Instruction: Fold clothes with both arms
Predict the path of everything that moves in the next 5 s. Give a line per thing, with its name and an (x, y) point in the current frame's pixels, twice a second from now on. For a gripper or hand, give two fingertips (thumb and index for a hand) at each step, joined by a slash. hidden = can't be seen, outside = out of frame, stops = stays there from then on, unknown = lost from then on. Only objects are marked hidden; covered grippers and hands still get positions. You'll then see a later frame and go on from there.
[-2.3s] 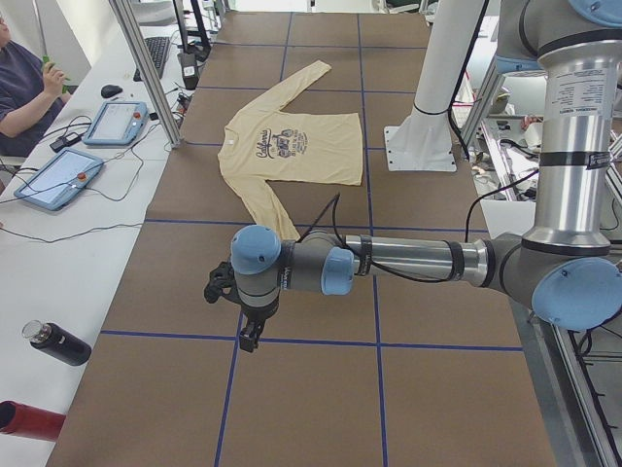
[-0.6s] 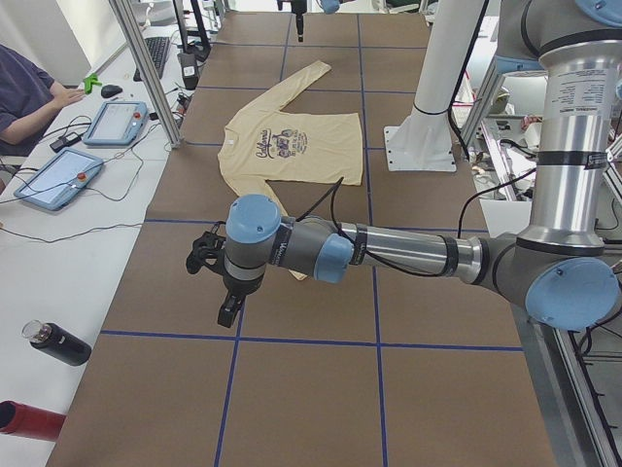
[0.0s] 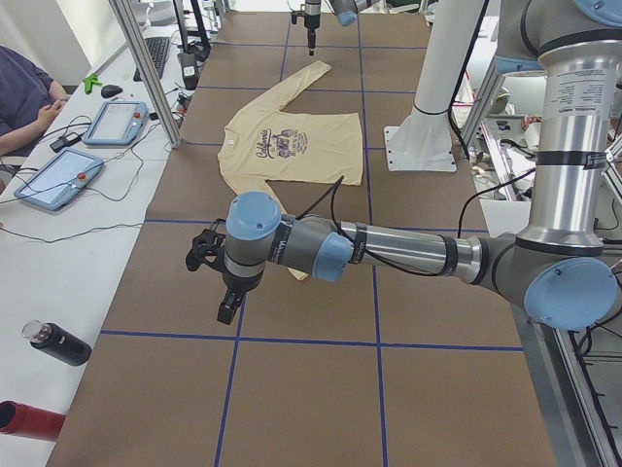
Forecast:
hand on the left: (58, 102)/(64, 106) (54, 115)/(60, 119) (52, 125)/(56, 128) stops
robot's left gripper: (228, 318)/(245, 285) (228, 317)/(245, 284) (228, 313)/(245, 280) (229, 310)/(246, 278) (228, 309)/(245, 277) (228, 308)/(245, 276) (228, 308)/(245, 276) (228, 308)/(245, 276) (229, 303)/(245, 271) stops
robot's right gripper: (312, 55)/(310, 48) (317, 62)/(315, 54) (320, 64)/(317, 55) (320, 65)/(318, 57) (321, 66)/(319, 61) (321, 66)/(320, 61) (320, 65)/(319, 64) (316, 61)/(316, 61) (296, 58)/(296, 58) (267, 65)/(267, 64) (250, 63)/(250, 63)

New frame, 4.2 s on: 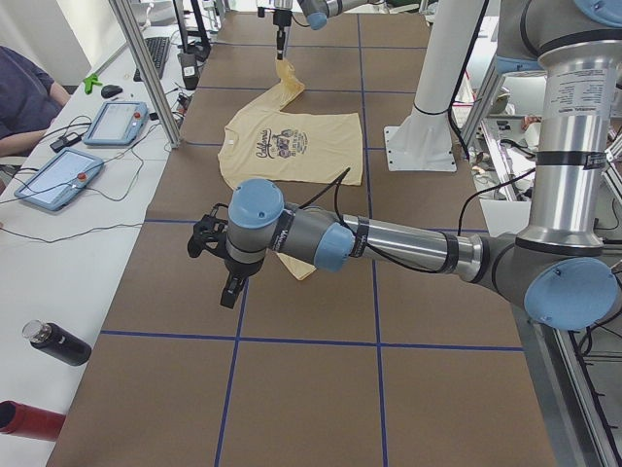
robot's left gripper: (230, 301)/(245, 268) (231, 301)/(245, 268) (230, 305)/(244, 271) (226, 303)/(239, 269) (226, 304)/(239, 270) (225, 304)/(238, 270) (226, 295)/(236, 262) (243, 273)/(247, 242) (274, 269)/(272, 242) (298, 277)/(296, 252) (305, 281)/(303, 260)
robot's right gripper: (280, 61)/(280, 61) (259, 64)/(259, 64) (242, 77)/(242, 77) (243, 119)/(243, 119) (247, 140)/(247, 140) (244, 145)/(245, 142) (243, 141)/(247, 132) (254, 123)/(260, 113) (275, 92)/(277, 81) (283, 71)/(283, 60) (283, 68)/(284, 58)

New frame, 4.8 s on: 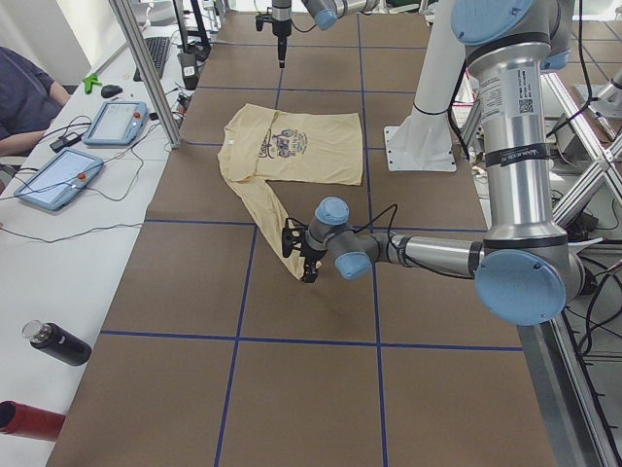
yellow long-sleeve shirt: (285, 161) (285, 161) (285, 161) (285, 161) (285, 160) (285, 157) (285, 153) (286, 148) stops
robot's left gripper: (304, 280)/(302, 257) (305, 283)/(304, 264) (305, 284)/(304, 268) (304, 275)/(304, 274) (305, 255)/(305, 255) (294, 207)/(294, 207) (275, 137)/(275, 136) (278, 99)/(278, 98) (281, 96)/(281, 95) (275, 96)/(275, 96) (277, 103)/(277, 103)
robot's right gripper: (283, 69)/(284, 59) (283, 68)/(283, 58) (283, 68)/(284, 58) (283, 67)/(284, 57) (286, 65)/(287, 56) (294, 60)/(295, 50) (300, 57)/(299, 47) stops

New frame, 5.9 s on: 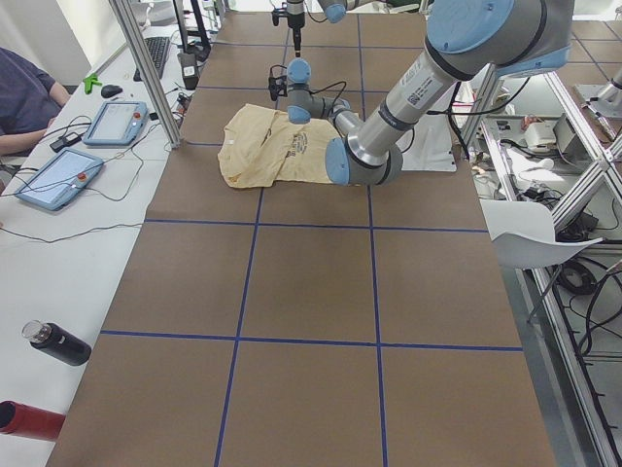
robot's left gripper: (293, 105)/(292, 97) (292, 113)/(290, 92) (303, 115)/(299, 94) (312, 115)/(309, 93) (315, 114)/(311, 91) (314, 114)/(311, 91) (313, 114)/(310, 91) (313, 113)/(309, 90) (312, 113)/(309, 90) (312, 116)/(309, 93) (312, 119)/(309, 96)
robot's right gripper: (299, 57)/(298, 47) (298, 57)/(298, 47) (311, 65)/(311, 55) (336, 94)/(336, 84) (349, 112)/(348, 101) (352, 118)/(351, 108) (354, 120)/(353, 110) (356, 119)/(355, 110) (357, 119)/(356, 112) (358, 116)/(358, 116) (356, 113)/(356, 113)

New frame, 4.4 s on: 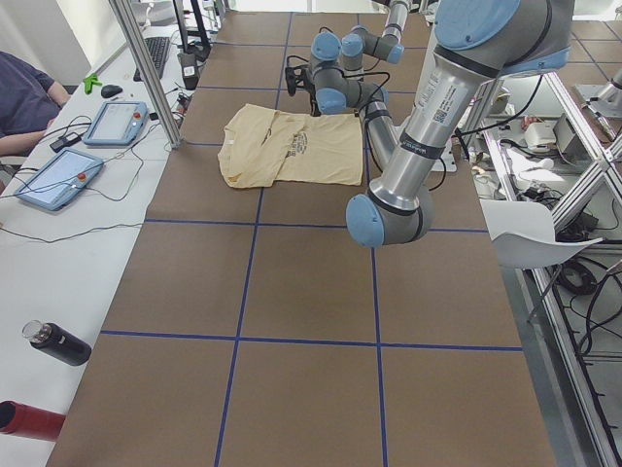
hand on the left: (52, 121)/(56, 126) (52, 121)/(56, 126) (52, 121)/(56, 126) (52, 121)/(56, 126) (52, 121)/(56, 126) (52, 121)/(56, 126) (52, 121)/(56, 126) (37, 108)/(40, 111) (8, 83)/(6, 79) (16, 85)/(16, 83) (32, 94)/(35, 95)
robot's left gripper: (312, 115)/(309, 92) (312, 117)/(309, 94) (321, 137)/(316, 115) (348, 166)/(342, 148) (359, 178)/(352, 161) (358, 183)/(352, 169) (358, 186)/(353, 175) (359, 187)/(355, 178) (361, 187)/(358, 179) (360, 183)/(360, 182) (360, 174)/(360, 173)
robot's right gripper: (358, 117)/(358, 115) (357, 114)/(357, 114) (354, 110)/(354, 110) (351, 107)/(351, 107) (348, 105)/(348, 105) (347, 104)/(347, 104) (347, 104)/(347, 104) (347, 104)/(347, 104) (347, 103)/(347, 103) (347, 103)/(347, 103) (347, 98)/(347, 98)

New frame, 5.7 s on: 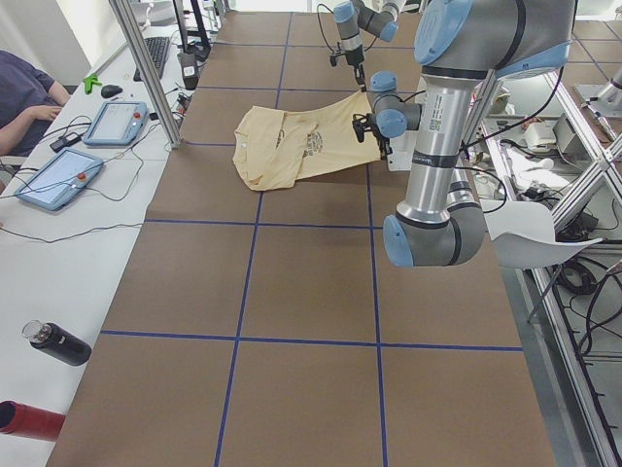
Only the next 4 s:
yellow long-sleeve shirt: (303, 142) (301, 143) (298, 145) (292, 146) (285, 148) stops
robot's left gripper: (382, 159)/(382, 159) (396, 152)/(396, 152) (366, 142)/(366, 141) (314, 136)/(314, 135) (274, 149)/(274, 149) (258, 160)/(257, 160) (256, 160)/(256, 160) (256, 167)/(256, 167) (255, 166)/(255, 165)
robot's right gripper: (364, 92)/(364, 92) (375, 89)/(375, 89) (344, 83)/(344, 83) (300, 78)/(300, 78) (275, 83)/(275, 83) (267, 95)/(267, 95) (268, 102)/(269, 101) stops

